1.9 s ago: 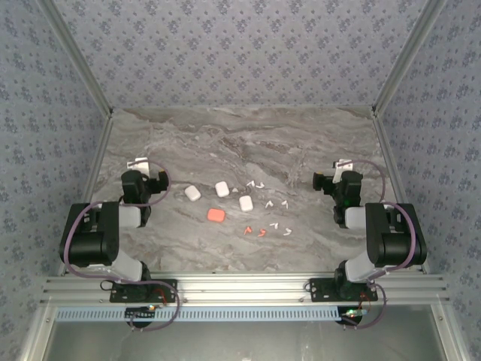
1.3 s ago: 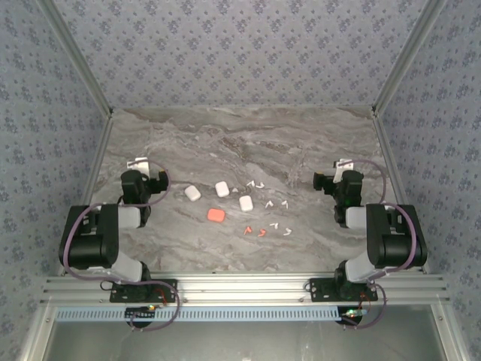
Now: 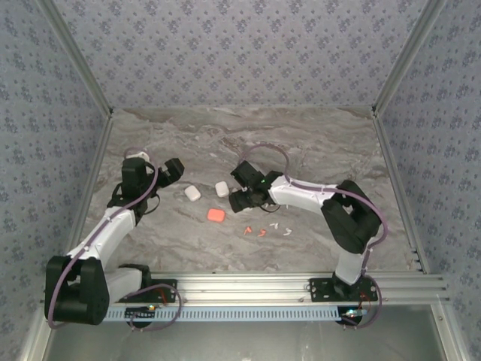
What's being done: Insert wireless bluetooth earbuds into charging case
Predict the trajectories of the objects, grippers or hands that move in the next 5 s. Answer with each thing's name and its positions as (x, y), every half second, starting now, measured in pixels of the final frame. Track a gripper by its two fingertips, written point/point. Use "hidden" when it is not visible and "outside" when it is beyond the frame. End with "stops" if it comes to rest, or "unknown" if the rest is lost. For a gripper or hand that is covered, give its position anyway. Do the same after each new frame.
white charging case: (246, 203) hidden hidden hidden (246, 163) stops
robot's left gripper: (159, 173)/(179, 162) (157, 175)/(177, 164) (156, 174)/(176, 163) (158, 172)/(178, 161) (189, 151)/(204, 148) (229, 159)/(238, 164) (242, 165)/(248, 168) (247, 165)/(250, 166) (246, 162)/(249, 164) stops
robot's right gripper: (235, 201)/(254, 195) (238, 205)/(254, 199) (241, 208)/(254, 202) (246, 207)/(255, 202) (248, 174)/(256, 165) (249, 170)/(255, 159) (248, 170)/(254, 159) (247, 170)/(254, 158) (250, 180)/(266, 153) (264, 171)/(281, 149) (256, 165)/(270, 145)

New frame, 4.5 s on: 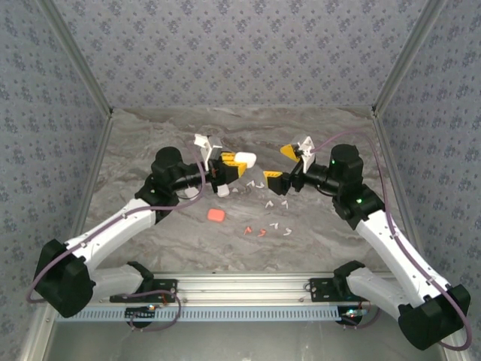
white charging case: (245, 159) (245, 161) (246, 162) (246, 162) (245, 165) (241, 170) (242, 171) (242, 172) (243, 173) (242, 170) (242, 166)
robot's left gripper: (244, 159)/(246, 162) (246, 161)/(248, 165) (245, 161)/(247, 166) (246, 163)/(248, 168) (243, 169)/(245, 174) (239, 172)/(241, 177) (241, 173)/(243, 179) (241, 174)/(243, 179) (241, 175)/(243, 180) (238, 175)/(240, 180) (241, 168)/(243, 173)
robot's right gripper: (264, 170)/(281, 149) (256, 165)/(270, 145) (253, 158)/(267, 140) (252, 150)/(267, 133) (275, 142)/(293, 131) (288, 177)/(304, 177) (285, 198)/(296, 197) (281, 200)/(290, 198) (281, 202)/(288, 201) (281, 201)/(286, 200) (279, 170)/(283, 169)

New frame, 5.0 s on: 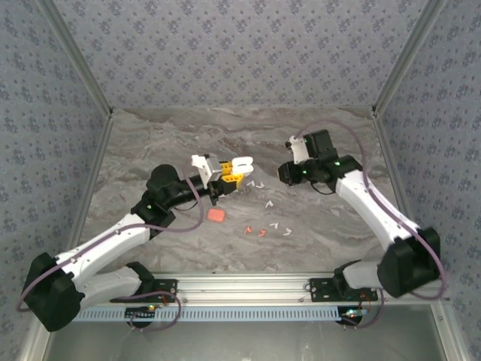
white charging case: (242, 166) (247, 163) (250, 164) (250, 164) (250, 165) (251, 165) (243, 161) (231, 164) (232, 165) (234, 167) (235, 168)
white earbud: hidden (267, 156) (259, 156) (255, 161) (254, 164) (254, 167) (248, 163) (236, 166) (238, 168) (239, 169) (240, 171)
robot's left gripper: (241, 168)/(243, 173) (246, 165)/(249, 170) (249, 166)/(251, 171) (250, 166)/(252, 171) (250, 166)/(252, 171) (250, 167)/(252, 171) (245, 165)/(248, 169) (229, 167)/(233, 171) (230, 168)/(234, 172) (233, 170)/(236, 174) (234, 171)/(237, 175)
robot's right gripper: (279, 171)/(283, 170) (268, 155)/(271, 152) (260, 156)/(262, 152) (257, 159)/(260, 156) (256, 162)/(259, 158) (254, 167)/(260, 158) (269, 153)/(281, 145) (271, 180)/(283, 179) (268, 198)/(277, 197) (266, 201)/(273, 200) (267, 201)/(272, 200)

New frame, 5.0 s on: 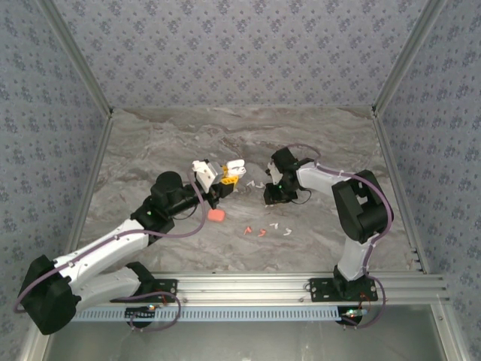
white charging case: (235, 168) (237, 168) (243, 169) (246, 170) stops
white earbud: (240, 171) (242, 170) (249, 171) hidden hidden hidden hidden (255, 170) hidden hidden hidden
white earbud: (269, 204) (269, 194) (274, 165) (259, 166) (248, 168) (247, 171) (247, 171) (247, 171) (247, 171) hidden hidden
robot's left gripper: (234, 171)/(237, 175) (236, 171)/(239, 175) (243, 171)/(245, 176) (248, 173)/(250, 177) stops
robot's right gripper: (266, 201)/(272, 200) (269, 188)/(273, 187) (275, 160)/(280, 157) (258, 162)/(262, 157) (248, 164)/(252, 160) (244, 168)/(248, 163) (243, 162)/(253, 149) (257, 157)/(273, 142) (245, 169)/(255, 157) (246, 170)/(253, 159) (249, 170)/(259, 157)

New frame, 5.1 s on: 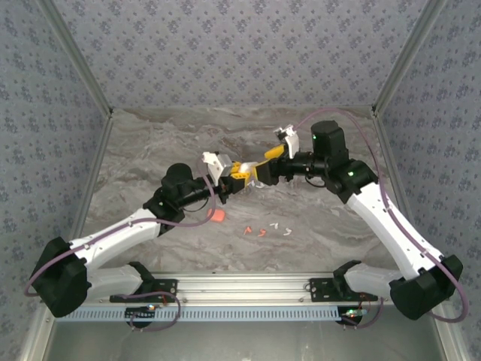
white charging case: (248, 168) (236, 153) (232, 154) (233, 161) (234, 162) (234, 162) (234, 162) hidden hidden hidden (234, 162)
white charging case: hidden (222, 189) (222, 189) (222, 189) (222, 189) (222, 189) (222, 189) (222, 189) hidden hidden (229, 178)
robot's left gripper: (248, 167)/(250, 171) (233, 151)/(237, 153) (233, 158)/(236, 157) (232, 161)/(237, 159) (228, 161)/(239, 158) (208, 151)/(223, 149) (168, 168)/(191, 165) (157, 181)/(183, 176) (157, 181)/(183, 176) (158, 181)/(184, 176) (177, 170)/(199, 169)
robot's right gripper: (252, 166)/(266, 153) (274, 159)/(300, 149) (278, 158)/(304, 150) (278, 161)/(305, 154) (277, 164)/(304, 157) (259, 174)/(284, 167) (228, 187)/(251, 177) (218, 191)/(237, 181) (217, 193)/(232, 185) (221, 192)/(231, 187) (231, 183)/(239, 175)

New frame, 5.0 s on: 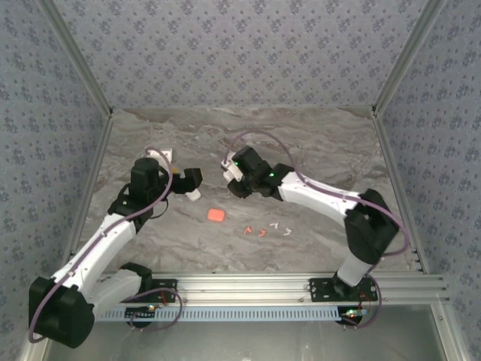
white charging case: (229, 178) (234, 174) (237, 174) (238, 174) (240, 171) (246, 165) (246, 162) (246, 161) (242, 162) (235, 164) (231, 165)
robot's left gripper: (178, 169)/(199, 169) (212, 164)/(224, 168) (232, 171)/(238, 173) (237, 173)/(240, 174) (238, 169)/(240, 171) (244, 163)/(246, 167) (244, 160)/(247, 164) (244, 160)/(247, 164) (244, 163)/(246, 166) (239, 163)/(242, 167) (225, 166)/(228, 170)
robot's right gripper: (232, 183)/(239, 175) (238, 183)/(244, 173) (237, 180)/(243, 170) (238, 180)/(244, 169) (246, 183)/(263, 160) (259, 166)/(274, 146) (256, 162)/(271, 145) (253, 159)/(268, 144) (253, 154)/(268, 140) (258, 152)/(274, 138) (261, 165)/(281, 164)

